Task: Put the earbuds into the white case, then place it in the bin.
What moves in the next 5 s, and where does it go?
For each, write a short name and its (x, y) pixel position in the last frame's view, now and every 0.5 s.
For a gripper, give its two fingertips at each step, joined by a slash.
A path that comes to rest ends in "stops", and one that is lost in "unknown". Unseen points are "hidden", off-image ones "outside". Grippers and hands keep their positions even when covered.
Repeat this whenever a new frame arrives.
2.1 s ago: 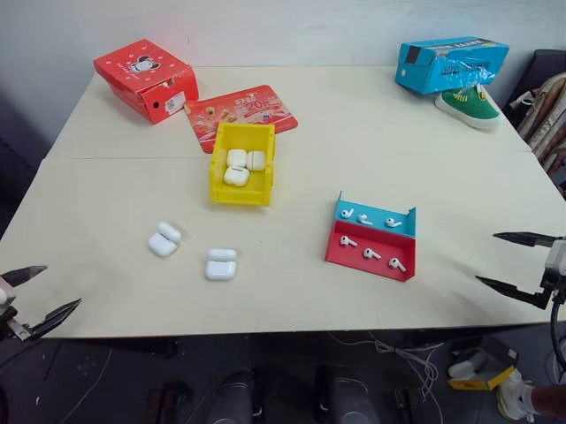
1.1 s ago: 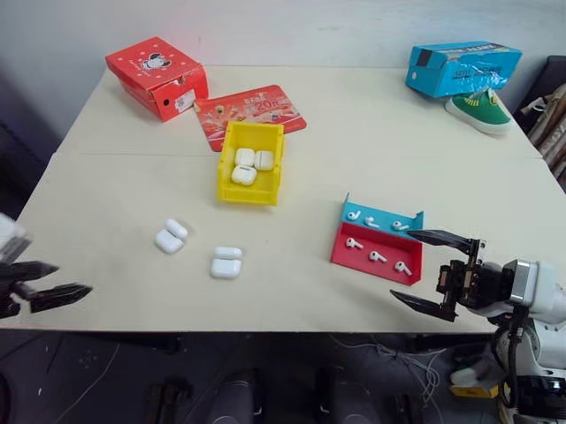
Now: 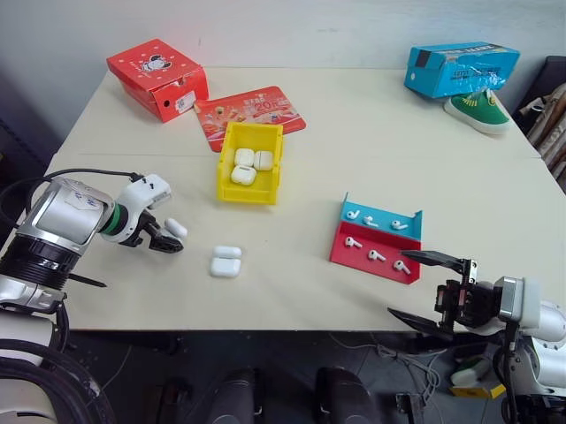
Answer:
white earbud case: (171, 237) (204, 241) (245, 247) (287, 253) (301, 255) (305, 257) (307, 260) (307, 261) (305, 259) (303, 258) (300, 257)
left gripper: (164, 231)/(183, 247) (198, 233)/(216, 256) (240, 235)/(259, 268) (281, 236)/(302, 279) (296, 239)/(316, 283) (299, 242)/(320, 285) (302, 244)/(322, 287) (301, 245)/(322, 288) (300, 244)/(321, 287) (298, 242)/(318, 285) (295, 241)/(315, 283)
right gripper: (401, 252)/(387, 308) (428, 257)/(409, 307) (461, 263)/(437, 305) (495, 269)/(464, 304) (464, 270)/(444, 297) (411, 260)/(403, 281) (402, 260)/(398, 279) (392, 254)/(386, 272) (381, 248)/(376, 263) (379, 250)/(375, 261) (377, 251)/(374, 260)

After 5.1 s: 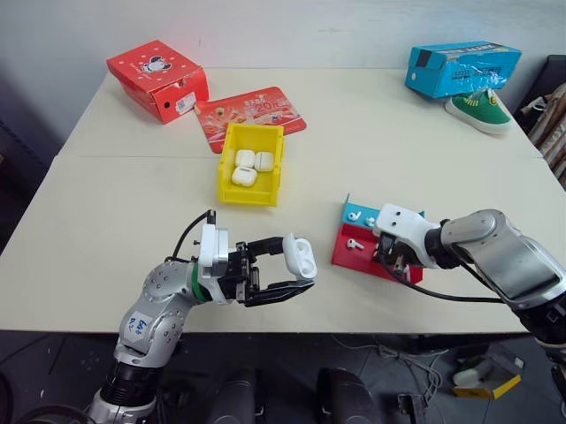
white earbud case: (300, 257) (299, 236) (297, 209) (305, 213) (308, 216) (297, 221) (280, 226) (278, 231) stops
white earbud: (378, 257) (362, 221) (341, 175) (317, 187) (317, 202) (304, 211) (285, 216) (283, 222) stops
white earbud: hidden hidden hidden hidden hidden (409, 230) (394, 224) stops
left gripper: (294, 240)/(315, 283) (294, 223)/(314, 263) (293, 202)/(314, 239) (300, 205)/(320, 244) (304, 209)/(323, 247) (293, 211)/(313, 251) (276, 215)/(296, 254) (274, 220)/(294, 258) stops
right gripper: (377, 252)/(374, 260) (359, 210)/(356, 223) (338, 158)/(333, 178) (315, 170)/(310, 188) (314, 186)/(311, 203) (396, 201)/(380, 241) (496, 230)/(466, 263) (429, 205)/(418, 229) (397, 211)/(397, 230) (396, 214)/(396, 232) (393, 218)/(393, 229)

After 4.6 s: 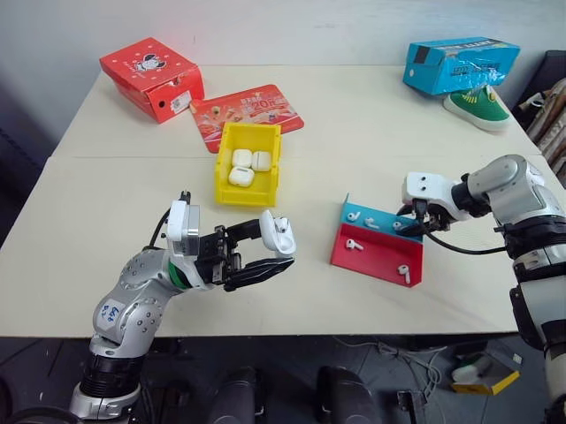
white earbud case: (278, 233) (277, 233) (277, 233) (299, 213) (312, 211) (314, 210) (317, 218) (318, 232) (306, 238) (262, 184) (250, 137)
white earbud: (282, 224) (280, 223) (280, 223) (302, 203) (315, 200) (317, 199) (322, 208) hidden hidden hidden hidden
white earbud: (400, 226) (397, 224) (396, 223) (356, 179) (331, 199) (322, 214) (326, 223) hidden hidden hidden hidden
left gripper: (273, 223)/(294, 261) (272, 222)/(294, 259) (272, 222)/(294, 259) (294, 203)/(316, 239) (308, 201)/(328, 237) (310, 200)/(330, 235) (314, 206)/(329, 241) (315, 219)/(327, 254) (303, 225)/(314, 258) (257, 175)/(273, 200) (242, 134)/(264, 148)
right gripper: (396, 214)/(396, 232) (392, 219)/(393, 229) (391, 218)/(393, 227) (350, 170)/(354, 178) (327, 187)/(329, 197) (322, 201)/(327, 219) (328, 210)/(331, 230) (332, 227)/(330, 234) (356, 232)/(354, 239) (421, 228)/(399, 253) (462, 217)/(424, 255)

